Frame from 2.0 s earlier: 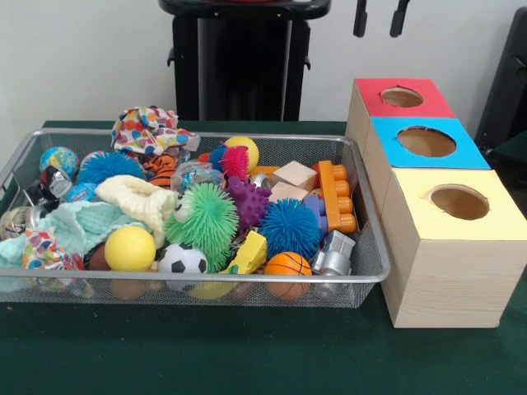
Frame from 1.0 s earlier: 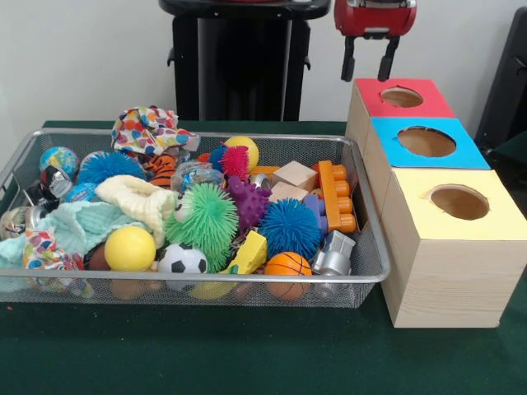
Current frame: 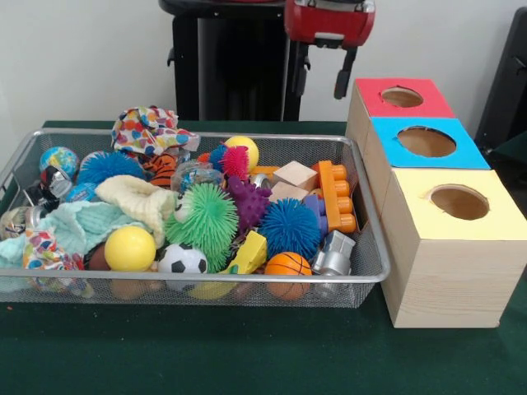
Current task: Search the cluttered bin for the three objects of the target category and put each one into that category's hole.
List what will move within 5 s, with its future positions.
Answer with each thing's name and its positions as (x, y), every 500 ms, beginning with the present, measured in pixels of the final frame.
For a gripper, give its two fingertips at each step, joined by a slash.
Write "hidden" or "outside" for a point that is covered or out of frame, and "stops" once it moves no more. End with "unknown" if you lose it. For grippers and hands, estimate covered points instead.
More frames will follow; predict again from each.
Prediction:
gripper: (332, 98)/(302, 96) (294, 111)/(263, 108) (263, 111)/(234, 106) (233, 106)/(203, 99) (197, 99)/(168, 91) (176, 103)/(149, 95) (156, 123)/(129, 115) (147, 130)/(121, 121) (147, 131)/(122, 123) (130, 127)/(126, 126) (133, 128)/(133, 128)

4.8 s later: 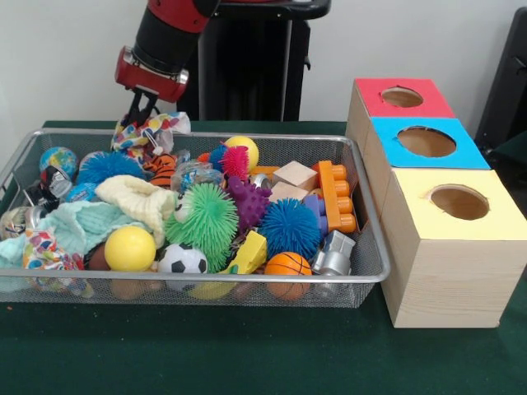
polka-dot paper napkin: (147, 136) (165, 144) (181, 148) (199, 140) (238, 123) (291, 126) (340, 121) (387, 113) (439, 97) (483, 116) (484, 144)
gripper: (131, 128)/(131, 128) (147, 133)/(147, 133) (180, 139)/(180, 139) (214, 125)/(214, 125) (260, 97)/(260, 97) (303, 83)/(303, 83) (354, 76)/(354, 76) (394, 62)/(394, 62) (449, 45)/(449, 45) (503, 50)/(503, 50) (504, 106)/(504, 106)

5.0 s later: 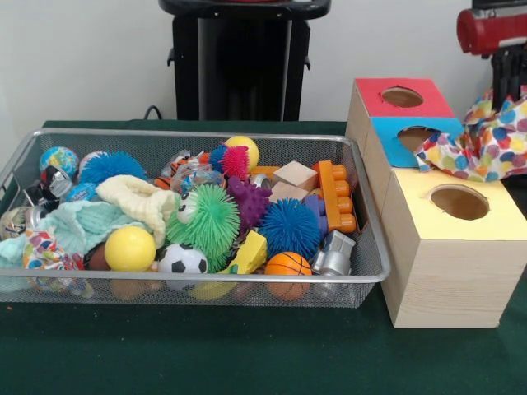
polka-dot paper napkin: (484, 144) (469, 142) (462, 148) (461, 160) (469, 179) (477, 191) (473, 189) (471, 195) (468, 204) (466, 212) (465, 215)
gripper: (504, 106)/(504, 106) (458, 131)/(458, 131) (444, 124)/(444, 124) (438, 136)/(438, 136) (449, 163)/(449, 163) (464, 183)/(464, 183) (459, 196)/(459, 196) (452, 216)/(452, 216) (445, 237)/(445, 237) (442, 259)/(442, 259) (443, 259)/(443, 259)

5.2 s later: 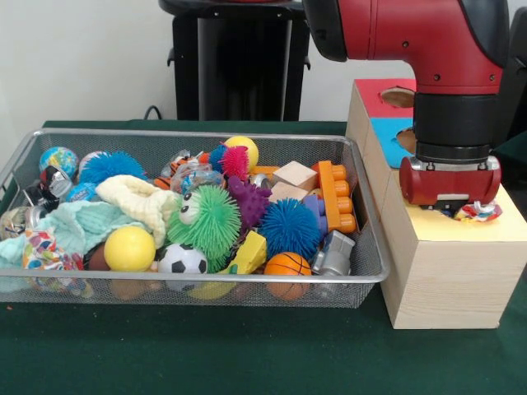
polka-dot paper napkin: (465, 215) (465, 215) (467, 213) (467, 213) (466, 213) (466, 211) (466, 206) (467, 198) stops
green spiky toy with eyes: (204, 225) (205, 225) (207, 226) (210, 228) (215, 231) (217, 235) stops
gripper: (443, 259)/(443, 259) (445, 258)/(443, 258) (448, 257)/(441, 257) (447, 257)/(440, 257) (441, 257)/(441, 257) (440, 256)/(440, 256) (440, 235)/(440, 235) (453, 197)/(453, 197) (452, 203)/(452, 203) (461, 204)/(461, 204) (471, 193)/(471, 193)

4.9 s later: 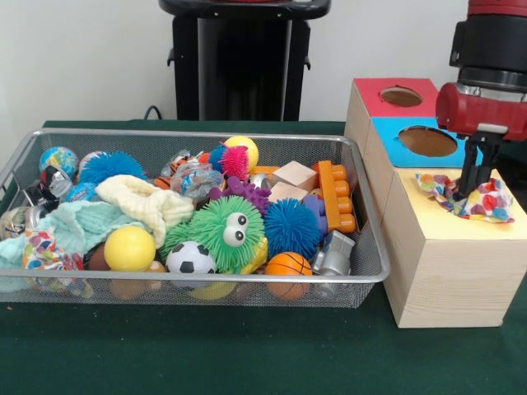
gripper: (469, 196)/(469, 196) (469, 194)/(466, 194) (472, 196)/(438, 192) (471, 183)/(437, 179) (481, 168)/(452, 165) (469, 167)/(469, 167) (478, 170)/(478, 170) (469, 194)/(469, 194) (442, 212)/(442, 212) (437, 209)/(437, 209) (439, 207)/(439, 207)

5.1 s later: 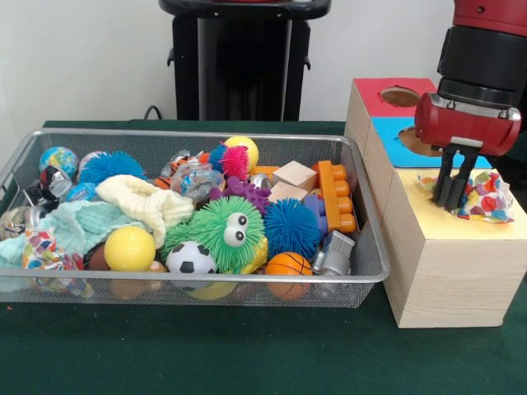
polka-dot paper napkin: (470, 197) (471, 197) (472, 203) (472, 211) (473, 214) (475, 216) (475, 219) (476, 216) (477, 209) stops
gripper: (441, 206)/(441, 206) (448, 205)/(448, 205) (448, 219)/(448, 219) (456, 238)/(456, 238) (460, 244)/(460, 244) (461, 249)/(461, 249) (463, 259)/(463, 259) (463, 256)/(463, 256) (456, 223)/(456, 223) (464, 202)/(464, 202) (485, 184)/(485, 184)

